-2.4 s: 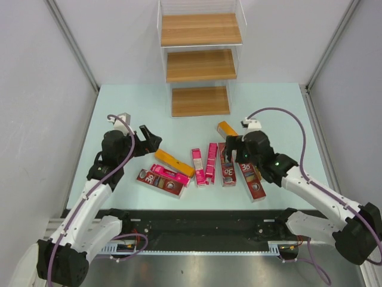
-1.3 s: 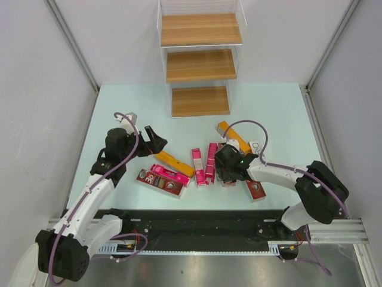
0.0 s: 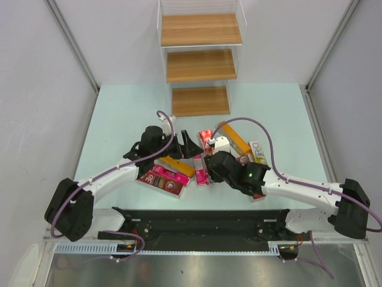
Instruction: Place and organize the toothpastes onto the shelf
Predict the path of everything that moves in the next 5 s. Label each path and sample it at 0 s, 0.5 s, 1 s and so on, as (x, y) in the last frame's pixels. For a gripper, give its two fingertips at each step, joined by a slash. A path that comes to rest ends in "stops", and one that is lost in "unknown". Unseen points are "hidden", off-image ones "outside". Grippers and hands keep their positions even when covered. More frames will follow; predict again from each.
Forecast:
red 3D toothpaste box: (210, 153) (206, 154) (197, 151) (180, 137) (169, 130) (169, 131) (182, 125) (192, 103) (187, 66) (183, 29) (178, 30)
robot's left gripper: (190, 150)/(203, 150) (198, 146)/(207, 146) (200, 146)/(205, 146) (170, 121)/(172, 119) (166, 116)/(165, 115) (167, 117)/(164, 116) (159, 117)/(165, 113) (128, 134)/(145, 126) (124, 128)/(143, 121) (121, 122)/(141, 115) (121, 125)/(141, 118)
robot's right gripper: (209, 172)/(219, 168) (203, 175)/(213, 170) (198, 176)/(215, 167) (197, 157)/(215, 152) (178, 155)/(188, 151) (175, 154)/(178, 152) (188, 149)/(191, 149) (196, 121)/(201, 121) (177, 56)/(183, 58) (184, 45)/(188, 49) (177, 42)/(180, 49)

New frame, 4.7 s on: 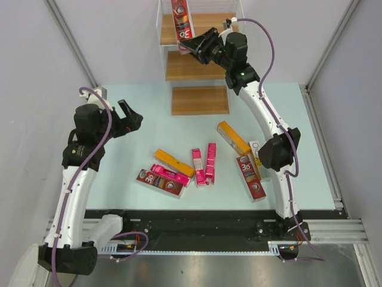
red 3D toothpaste box: (183, 23) (177, 31) (177, 32) (177, 31) (177, 28) (176, 24) stops
robot's left gripper: (121, 123)/(141, 116) (121, 124)/(141, 118) (144, 92)/(148, 91) (174, 55)/(174, 55) (185, 47)/(185, 47) (181, 41)/(181, 41) (176, 40)/(177, 39) (168, 88)/(182, 89) (159, 156)/(174, 152) stops
robot's right gripper: (182, 43)/(185, 48) (173, 41)/(177, 50) (170, 44)/(175, 56) (174, 39)/(181, 52) (178, 46)/(187, 59) (187, 52)/(198, 61) (187, 67)/(201, 74) (195, 104)/(215, 104) (226, 147)/(248, 146) (240, 160)/(261, 160) (238, 169)/(257, 169)

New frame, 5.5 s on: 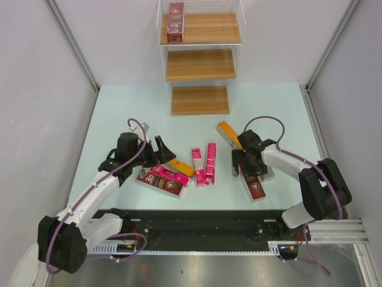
red 3D toothpaste box: (251, 178) (241, 180) (231, 174) (210, 168) (203, 165) (202, 164) (186, 145) (171, 128) (168, 125) (168, 125) (181, 120)
robot's left gripper: (160, 160)/(175, 156) (164, 162)/(178, 158) (168, 159)/(181, 155) (180, 149)/(191, 145) (189, 151)/(199, 149) (195, 151)/(199, 150) (182, 137)/(185, 135) (163, 115)/(164, 113) (163, 110)/(162, 109) (163, 111)/(162, 110) (159, 109)/(162, 104)
robot's right gripper: (236, 175)/(255, 175) (236, 181)/(247, 179) (229, 175)/(240, 173) (197, 166)/(208, 162) (192, 167)/(203, 162) (191, 165)/(202, 160) (188, 160)/(205, 152) (188, 146)/(199, 144) (178, 150)/(187, 148) (177, 149)/(181, 147) (190, 140)/(193, 139)

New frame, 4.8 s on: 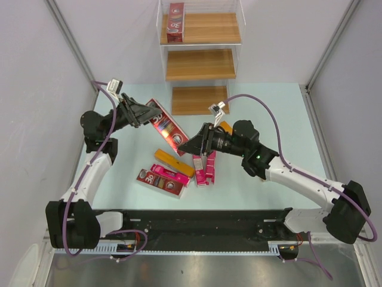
red 3D toothpaste box: (168, 127) (194, 115) (194, 103) (186, 54) (189, 18) (193, 23) (196, 28) (198, 29) (198, 28) (197, 25) (196, 23)
robot's left gripper: (163, 111)/(161, 109) (137, 105)/(151, 99) (117, 119)/(137, 111) (120, 124)/(139, 116) (124, 128)/(143, 121) (125, 131)/(143, 124) (126, 133)/(144, 126) (127, 135)/(145, 128) stops
robot's right gripper: (179, 147)/(182, 146) (204, 134)/(208, 134) (205, 133)/(209, 133) (194, 75)/(199, 76) (192, 36)/(198, 39) (195, 37)/(200, 42) (192, 34)/(198, 45) (191, 38)/(200, 51) (197, 42)/(202, 49) (196, 40)/(199, 43) (195, 54)/(198, 57)

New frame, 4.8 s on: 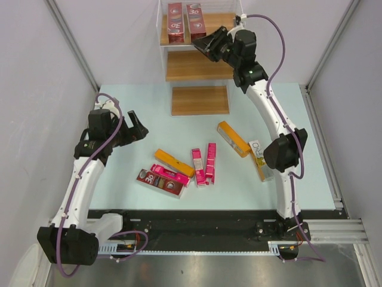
robot's left gripper: (128, 137)/(147, 130) (131, 138)/(149, 133) (149, 141)/(167, 138) (153, 143)/(171, 140) (130, 146)/(143, 136) (130, 149)/(141, 139) (131, 149)/(141, 139) (132, 152)/(142, 142) (133, 154)/(143, 144) stops
robot's right gripper: (194, 42)/(196, 45) (201, 76)/(209, 79) (223, 143)/(242, 143) (200, 165)/(218, 157) (169, 196)/(182, 182) (165, 197)/(177, 182) (165, 190)/(178, 177) (169, 195)/(181, 181) (164, 200)/(176, 185) (163, 201)/(175, 185) (166, 203)/(175, 191)

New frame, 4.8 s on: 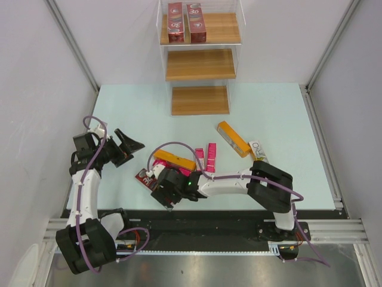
red 3D toothpaste box: (156, 188) (157, 185) (172, 150) (174, 144) (175, 139) (159, 129) (155, 123) (154, 122) (171, 116) (189, 109) (192, 102)
robot's left gripper: (133, 155)/(143, 145) (133, 155)/(144, 145) (150, 147)/(159, 140) (180, 142)/(187, 137) (181, 137)/(185, 134) (163, 123)/(165, 121) (163, 116)/(163, 114) (163, 115)/(163, 114) (162, 119)/(164, 115) (140, 118)/(154, 112) (124, 129)/(142, 119)
robot's right gripper: (165, 204)/(176, 189) (167, 199)/(174, 190) (178, 169)/(188, 161) (181, 164)/(192, 157) (177, 166)/(195, 155) (183, 144)/(198, 139) (165, 155)/(174, 151) (168, 142)/(172, 141) (176, 137)/(180, 137) (206, 125)/(211, 126) (212, 126)/(217, 127)

